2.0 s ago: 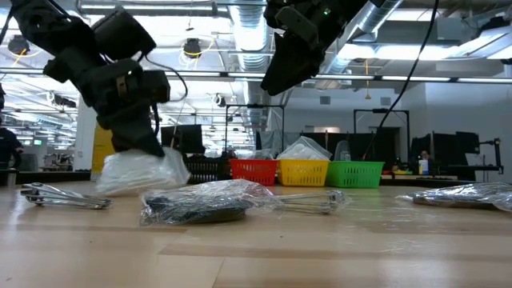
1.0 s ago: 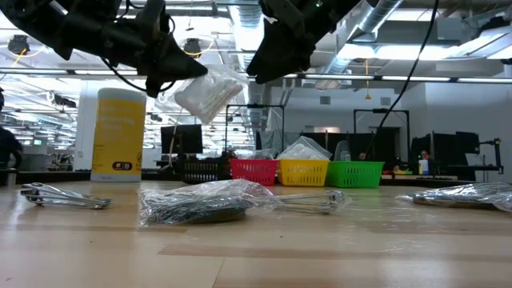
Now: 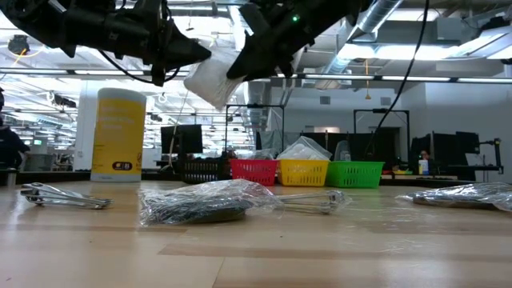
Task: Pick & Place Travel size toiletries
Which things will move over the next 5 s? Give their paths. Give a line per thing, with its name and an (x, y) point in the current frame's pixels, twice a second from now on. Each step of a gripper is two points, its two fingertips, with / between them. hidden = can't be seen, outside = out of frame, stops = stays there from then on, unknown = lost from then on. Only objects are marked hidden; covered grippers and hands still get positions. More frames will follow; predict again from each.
bag of cotton swabs: (214, 79) (218, 83) (238, 101) (268, 124) (286, 138) (296, 145) (300, 147) (303, 149) (305, 153) stops
robot's right gripper: (228, 77)/(232, 80) (231, 79)/(231, 79) (250, 96)/(250, 97) (278, 121)/(278, 121) (295, 131)/(295, 131) (308, 137)/(308, 137) (311, 136)/(311, 136) (312, 137)/(313, 137) (313, 142)/(314, 142) (312, 148)/(313, 148) (307, 146)/(308, 146)

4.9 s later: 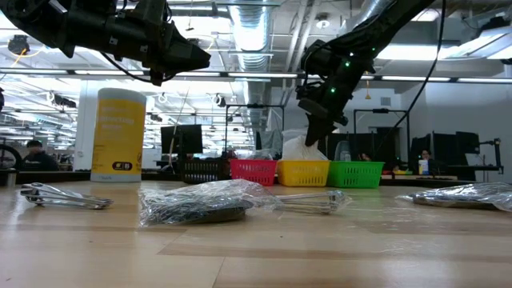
plastic-wrapped nail clipper: (307, 202) (307, 202) (307, 202) (307, 202) (307, 202) (307, 202) (305, 202) (302, 202) (299, 202) (291, 199) (297, 198)
bag of black hairpins: (206, 203) (206, 203) (206, 203) (206, 203) (206, 203) (206, 203) (205, 203) (204, 203) (202, 203) (190, 204) (190, 204)
robot's right gripper: (307, 146)/(308, 146) (306, 146)/(313, 146) (304, 136)/(312, 136) (305, 113)/(311, 114) (299, 92)/(302, 97) (300, 92)/(299, 99) (318, 121)/(317, 129) (323, 165)/(324, 170) (307, 203)/(310, 205) (311, 226)/(314, 223) (313, 224)/(315, 222)

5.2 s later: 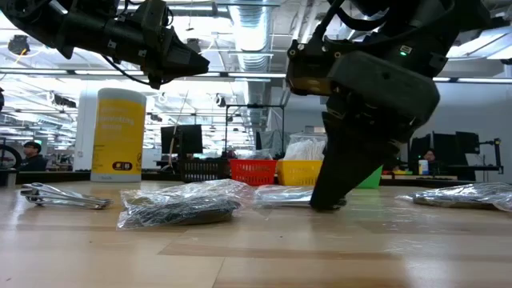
plastic-wrapped nail clipper: (301, 198) (278, 132) (259, 79) (242, 38) (230, 15) stops
robot's left gripper: (208, 70)/(210, 66) (209, 70)/(210, 66) (210, 67)/(211, 62) (213, 46)/(212, 40) (214, 32)/(210, 16) (213, 10)/outside (226, 12)/outside (238, 3)/outside outside outside (246, 1)/outside
robot's right gripper: (316, 211)/(317, 210) (294, 144)/(295, 145) (267, 77)/(268, 79) (250, 47)/(252, 49) (237, 23)/(239, 26) (232, 15)/(234, 19) (232, 16)/(234, 19) (232, 14)/(233, 18) (232, 15)/(233, 19) (232, 16)/(235, 23) (236, 31)/(242, 42)

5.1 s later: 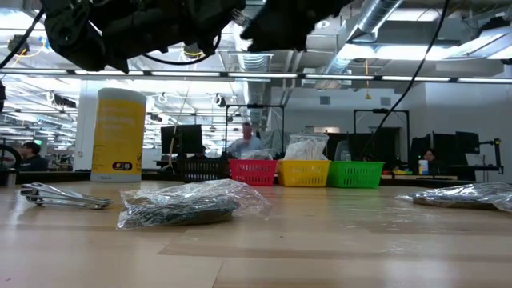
plastic-wrapped nail clipper: (230, 12) (226, 54) (222, 96) (218, 118) (214, 139) (212, 154) (209, 163) stops
robot's left gripper: (246, 1)/outside (249, 50)/(250, 48) (243, 99)/(245, 98) (221, 120)/(223, 119) (215, 135)/(217, 135) (214, 147)/(217, 147) (213, 147)/(218, 147) (221, 149)/(226, 148) (242, 153)/(245, 152) (223, 166)/(223, 165) (152, 185)/(142, 183)
robot's right gripper: (241, 40)/(247, 51) (271, 86)/(277, 92) (271, 83)/(276, 90) (271, 83)/(276, 90) (271, 83)/(276, 90) (271, 84)/(276, 90) (271, 89)/(276, 94) (269, 96)/(273, 100) stops

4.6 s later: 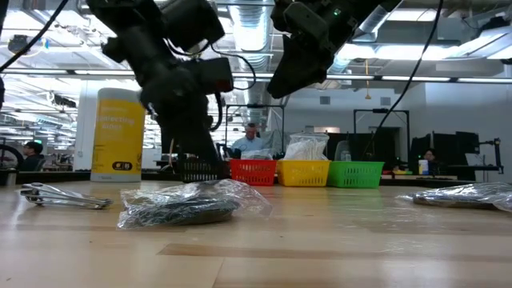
silver nail clipper: (66, 197) (66, 197) (43, 198) (42, 198) (42, 198) (88, 136) (134, 74) (170, 49) (191, 79) (200, 109) (205, 135)
robot's left gripper: (218, 167)/(217, 166) (133, 188)/(121, 186) (89, 194)/(70, 193) (58, 202)/(9, 205) (41, 210)/(2, 215) (31, 210)/(20, 212) (132, 87)/(128, 86) (174, 59)/(174, 58) (189, 85)/(191, 85) (199, 116)/(201, 116) (204, 142)/(206, 142)

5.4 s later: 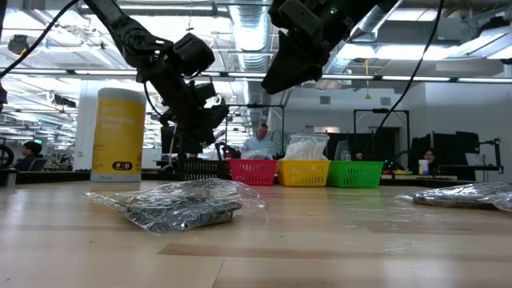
silver nail clipper: (208, 140) (207, 143) (205, 158) (204, 169) stops
robot's left gripper: (208, 143)/(211, 143) (207, 145)/(210, 146) (207, 149)/(210, 150) (205, 148)/(212, 149) (224, 151)/(230, 150) (239, 151)/(242, 150) (218, 162)/(218, 157) (202, 162)/(201, 154) (186, 174)/(183, 163) (172, 191)/(170, 182) (168, 218)/(165, 209)

